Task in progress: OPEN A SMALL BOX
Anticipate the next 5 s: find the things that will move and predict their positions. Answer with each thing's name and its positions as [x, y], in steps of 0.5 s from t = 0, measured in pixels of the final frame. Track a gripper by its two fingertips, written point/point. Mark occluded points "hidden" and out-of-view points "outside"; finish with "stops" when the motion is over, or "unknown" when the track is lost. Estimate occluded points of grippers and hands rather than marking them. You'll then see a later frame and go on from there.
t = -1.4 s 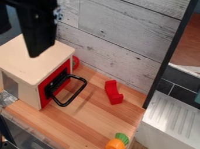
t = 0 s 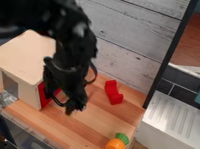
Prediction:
wooden drawer with red front and black handle: [44, 76] [44, 76] [44, 76] [44, 76] [45, 77] [49, 78] [52, 79] [56, 82] [59, 84] [63, 85] [65, 86]
black robot gripper: [47, 97]/[68, 114] [55, 94]/[74, 112] [69, 85]/[85, 100] [72, 88]/[86, 102] [74, 95]/[84, 106] [80, 98]/[88, 105] [85, 101]/[91, 104] [90, 105]/[96, 108] [93, 106]/[100, 109] [99, 104]/[105, 106] [101, 107]/[108, 110]

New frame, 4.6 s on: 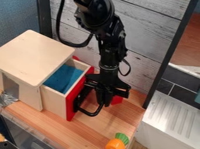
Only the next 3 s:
wooden drawer with red front and black handle: [64, 85] [65, 87] [70, 91] [71, 92] stops
black robot gripper: [100, 104]/[107, 106] [102, 108]/[108, 111] [107, 117]/[113, 120] [109, 118]/[115, 121] [108, 117]/[119, 122] [104, 113]/[124, 122] [101, 111]/[127, 122]

